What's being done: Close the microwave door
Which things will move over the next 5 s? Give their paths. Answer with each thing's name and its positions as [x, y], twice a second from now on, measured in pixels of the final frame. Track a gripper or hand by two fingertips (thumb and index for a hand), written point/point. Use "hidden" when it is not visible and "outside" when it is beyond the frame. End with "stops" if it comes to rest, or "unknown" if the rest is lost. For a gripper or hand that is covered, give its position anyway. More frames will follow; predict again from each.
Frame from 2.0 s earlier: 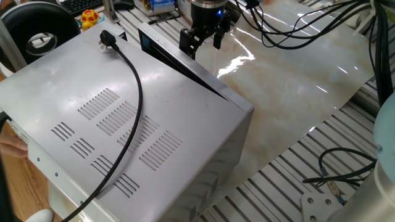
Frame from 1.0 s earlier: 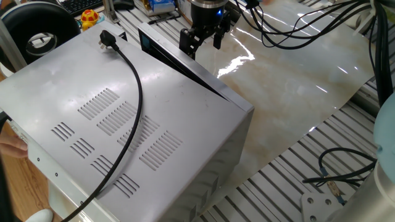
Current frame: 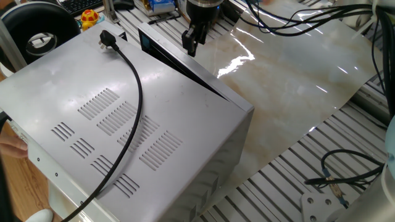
gripper: [189, 54]/[199, 43] [185, 54]/[193, 43] [187, 53]/[194, 45] [192, 55]/[198, 47] [197, 52]/[203, 44] [195, 51]/[201, 42] [195, 48]/[201, 39] [191, 47]/[197, 38] [191, 46]/[196, 37] [190, 46]/[195, 37] [186, 45]/[191, 37]

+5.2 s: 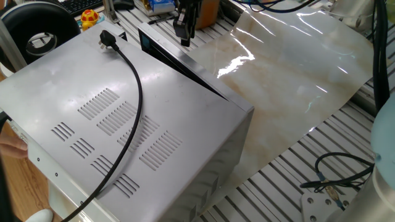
gripper: [184, 45]/[189, 37] [183, 45]/[188, 36] [182, 45]/[187, 36] [176, 44]/[180, 37] [172, 44]/[176, 37] [168, 44]/[172, 37] [165, 45]/[170, 38] [165, 44]/[170, 37] [164, 45]/[169, 38] stops

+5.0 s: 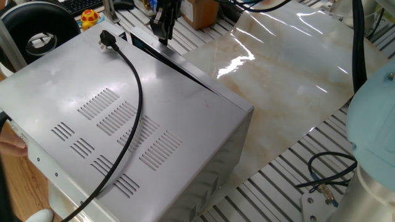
human hand: [25, 144]/[30, 153] [21, 145]/[28, 156] [14, 144]/[29, 159] [15, 145]/[30, 161] [14, 140]/[30, 161] [14, 134]/[31, 161] [16, 138]/[30, 161] [18, 143]/[29, 161] [20, 145]/[28, 161] [22, 144]/[29, 160] [19, 139]/[30, 160]
gripper: [161, 45]/[166, 38] [159, 45]/[164, 38] [157, 45]/[162, 39] [155, 46]/[161, 39] [154, 47]/[160, 39] [154, 47]/[161, 39] [154, 47]/[160, 39] [152, 48]/[159, 39] [150, 49]/[157, 40] [148, 49]/[155, 40] [146, 49]/[155, 40]

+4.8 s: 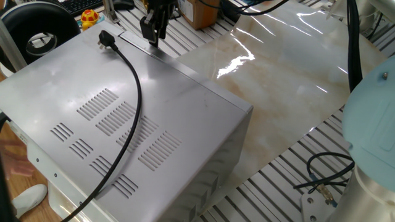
human hand: [22, 143]/[30, 160] [13, 133]/[30, 158] [11, 131]/[28, 155] [11, 131]/[27, 152] [11, 131]/[27, 152] stops
gripper: [147, 49]/[155, 40] [145, 49]/[153, 40] [144, 49]/[152, 39] [144, 49]/[152, 39] [141, 50]/[150, 40] [140, 50]/[149, 40] [154, 47]/[160, 38] [161, 42]/[161, 42] [177, 37]/[177, 37] [189, 32]/[189, 32] [198, 29]/[198, 29]

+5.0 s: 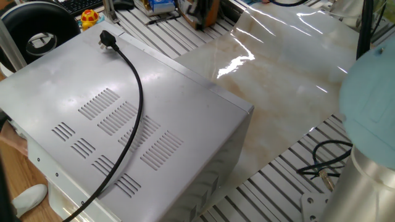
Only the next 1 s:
gripper: [198, 29]/[199, 29] [209, 27]/[209, 27] [215, 25]/[215, 25]

